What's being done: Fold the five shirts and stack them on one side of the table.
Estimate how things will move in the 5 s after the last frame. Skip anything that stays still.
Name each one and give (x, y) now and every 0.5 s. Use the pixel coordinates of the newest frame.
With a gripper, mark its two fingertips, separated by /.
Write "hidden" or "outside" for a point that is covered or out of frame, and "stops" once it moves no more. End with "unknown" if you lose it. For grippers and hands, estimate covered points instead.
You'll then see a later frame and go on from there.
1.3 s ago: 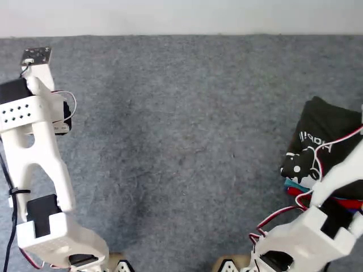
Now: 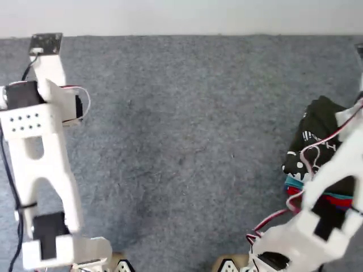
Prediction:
left gripper: (60, 117)/(66, 116) (91, 147)/(96, 147) (98, 155)/(103, 156) (103, 174)/(109, 175) (104, 182)/(110, 183) (98, 194)/(104, 195) (94, 197)/(99, 197) stops
right gripper: (349, 142)/(357, 146) (289, 151)/(295, 153) (267, 173)/(272, 175) (255, 181)/(261, 182) (249, 204)/(255, 204) (250, 210)/(255, 210) stops

